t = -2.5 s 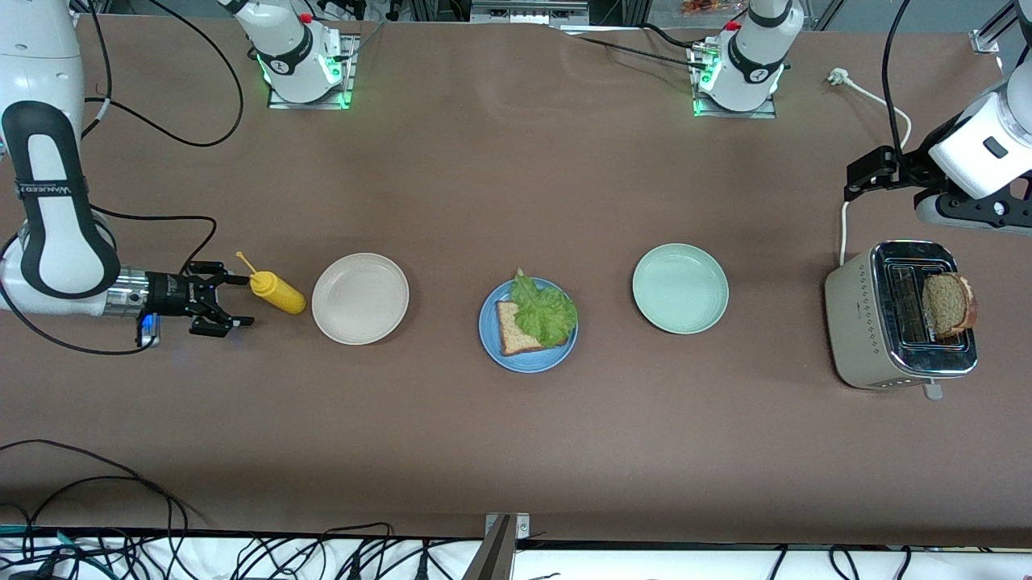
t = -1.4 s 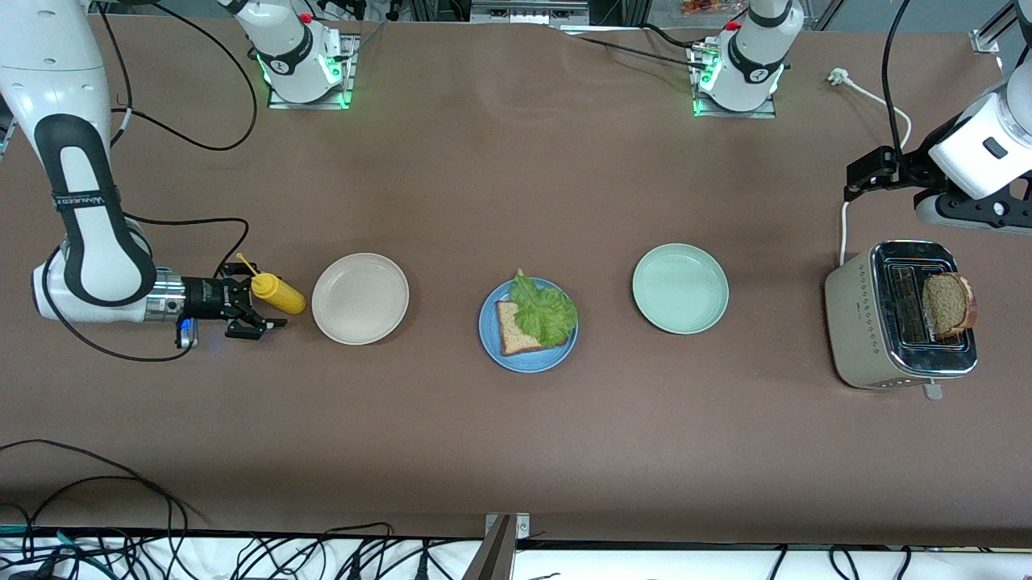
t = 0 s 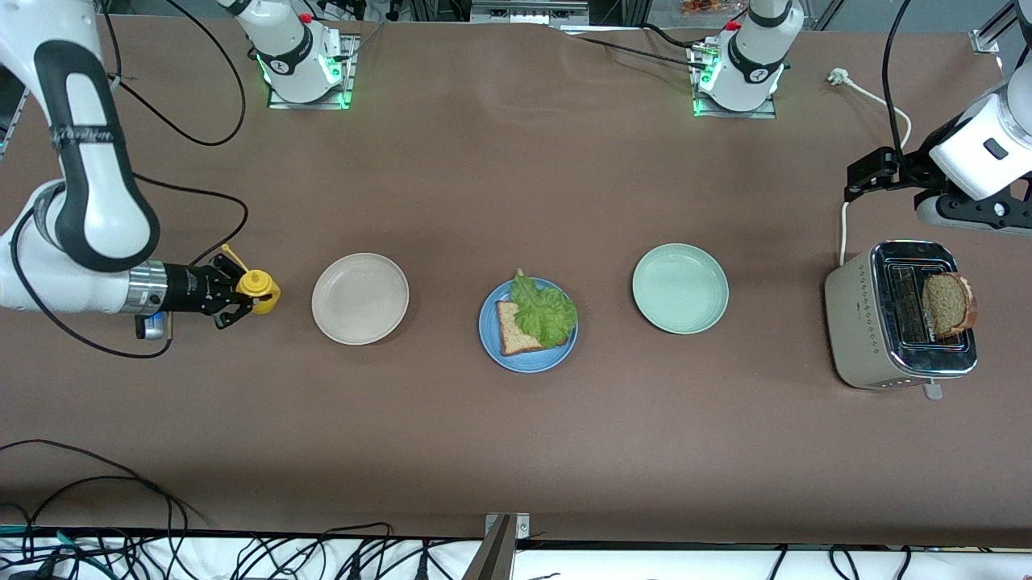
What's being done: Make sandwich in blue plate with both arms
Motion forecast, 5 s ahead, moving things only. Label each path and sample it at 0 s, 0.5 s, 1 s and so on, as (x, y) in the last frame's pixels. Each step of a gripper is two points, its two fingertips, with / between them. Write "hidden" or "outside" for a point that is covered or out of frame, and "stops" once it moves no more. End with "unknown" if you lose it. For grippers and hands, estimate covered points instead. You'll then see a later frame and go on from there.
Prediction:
yellow mustard bottle: (258, 290) (306, 282) (354, 275) (402, 268) (450, 261) (462, 269) (458, 282) (455, 295) (458, 298) (400, 330) (325, 358)
robot's right gripper: (268, 292)/(268, 297) (307, 281)/(307, 286) (340, 286)/(338, 291) (402, 296)/(400, 301) (458, 259)/(457, 264) (455, 265)/(454, 269) (455, 278)/(454, 282) (453, 296)/(451, 300) (456, 298)/(455, 301) (396, 330)/(394, 333) (308, 354)/(305, 359)

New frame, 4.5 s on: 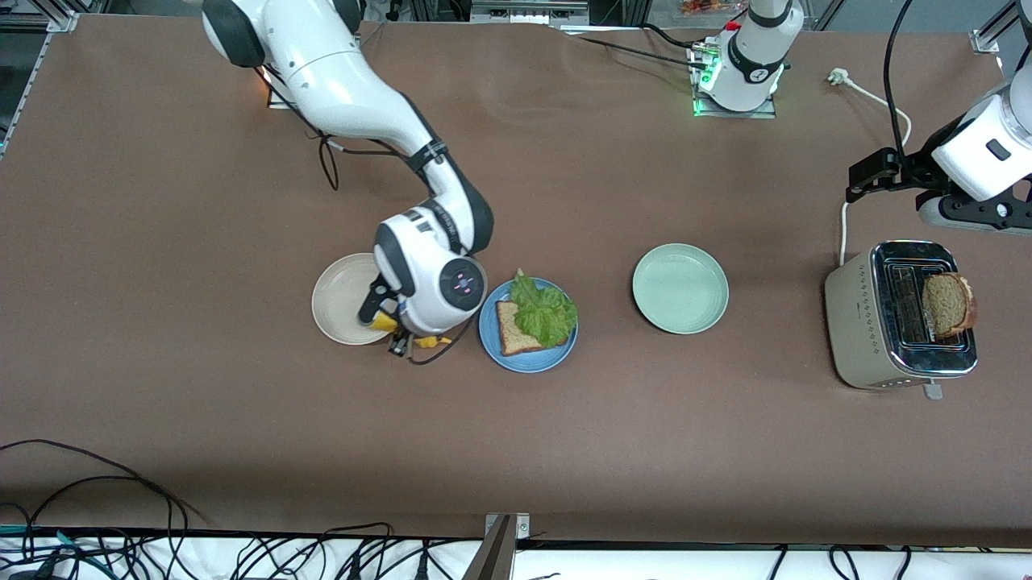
yellow mustard bottle: (403, 329) (328, 357) (274, 356) (233, 341) (249, 324) (264, 309) (272, 308) (278, 307) (275, 306) stops
robot's left gripper: (852, 193)/(920, 199) (853, 193)/(921, 199) (853, 193)/(921, 199) (853, 193)/(921, 199) (874, 215)/(941, 218) (900, 268)/(965, 268) (905, 289)/(967, 290) (930, 298)/(992, 301) (929, 306)/(988, 310) (938, 308)/(995, 314) (950, 299)/(1006, 306)
robot's right gripper: (399, 328)/(397, 332) (311, 354)/(308, 359) (255, 355)/(254, 360) (228, 345)/(227, 350) (263, 327)/(263, 332) (277, 307)/(276, 311) (287, 308)/(286, 313) (291, 309)/(290, 314) (284, 307)/(282, 314) (280, 293)/(273, 325) (261, 290)/(250, 332)

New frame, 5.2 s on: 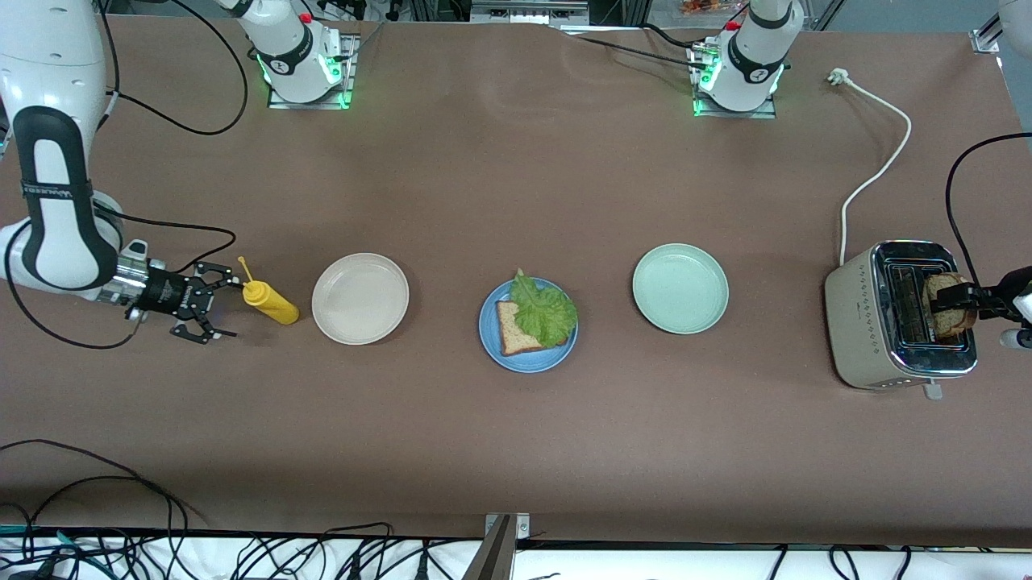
toasted bread slice: (945, 306) (945, 306) (945, 306) (956, 310) (967, 315) (967, 317) (945, 316) (893, 314) (788, 310) (698, 291) (615, 288)
robot's left gripper: (948, 294)/(999, 300) (963, 293)/(974, 296) (964, 294)/(973, 295) (971, 301)/(978, 302) (990, 308)/(997, 310) (1011, 306)/(1019, 308) (1004, 299)/(1012, 301) (917, 308)/(924, 311) (808, 304)/(814, 305) (709, 285)/(715, 286) (627, 284)/(633, 284)
robot's right gripper: (249, 291)/(236, 333) (198, 291)/(176, 333) (137, 270)/(110, 315) (117, 239)/(111, 286) (130, 232)/(150, 275) (112, 222)/(154, 255) (78, 218)/(136, 233) (85, 212)/(142, 227) (97, 216)/(153, 224) stops

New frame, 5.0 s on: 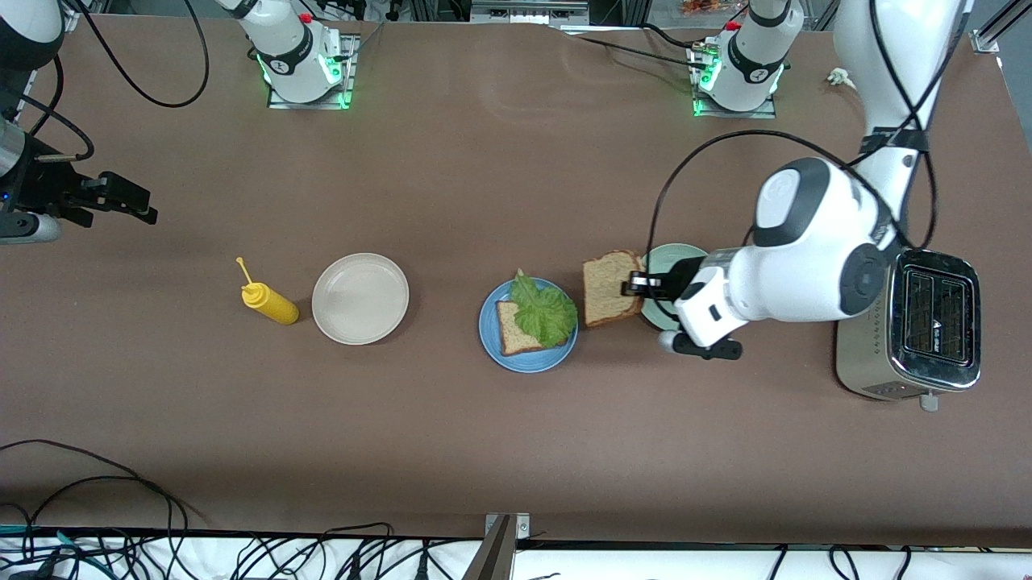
toasted bread slice: (613, 288) (561, 293) (530, 308) (523, 316) (522, 317) (527, 318) (531, 319) stops
robot's left gripper: (624, 284)/(630, 284) (567, 283)/(572, 283) (542, 302)/(547, 302) (537, 308)/(541, 308) (536, 307)/(541, 307) (528, 307)/(560, 306) (558, 293)/(602, 296) (628, 271)/(680, 273) (693, 246)/(754, 246) (788, 232)/(855, 236) (830, 222)/(897, 227)
robot's right gripper: (91, 219)/(150, 217) (87, 214)/(146, 213) (76, 213)/(135, 213) (84, 211)/(142, 210) (84, 208)/(139, 209) (62, 202)/(120, 205) (61, 206)/(128, 205) (83, 207)/(147, 204) (99, 205)/(160, 201) (84, 205)/(149, 201) (84, 205)/(149, 201)

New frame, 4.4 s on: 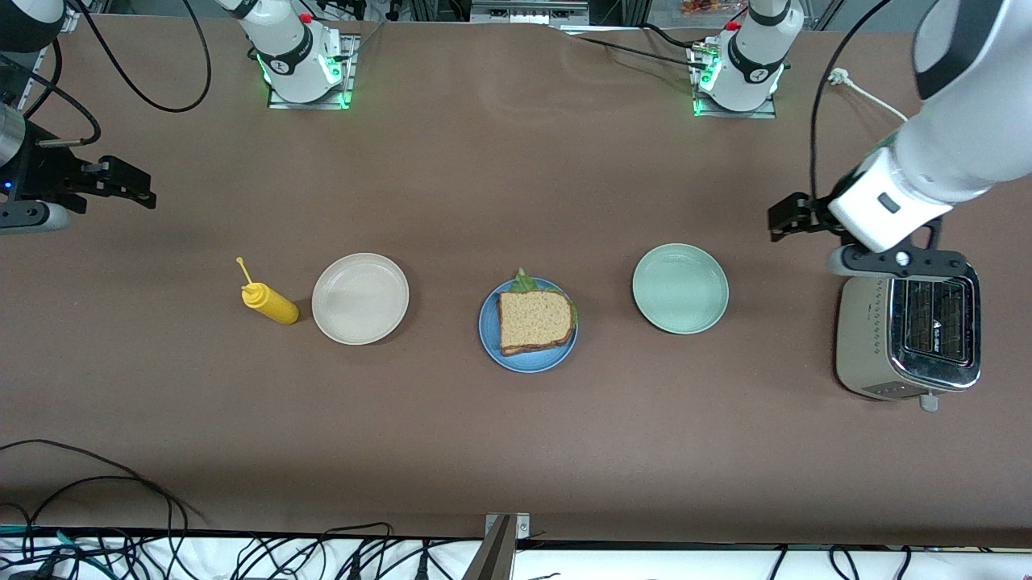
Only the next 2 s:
robot's left gripper: (771, 234)/(837, 237) (822, 225)/(889, 230) (844, 210)/(910, 216) (866, 187)/(931, 195) (865, 188)/(930, 196)

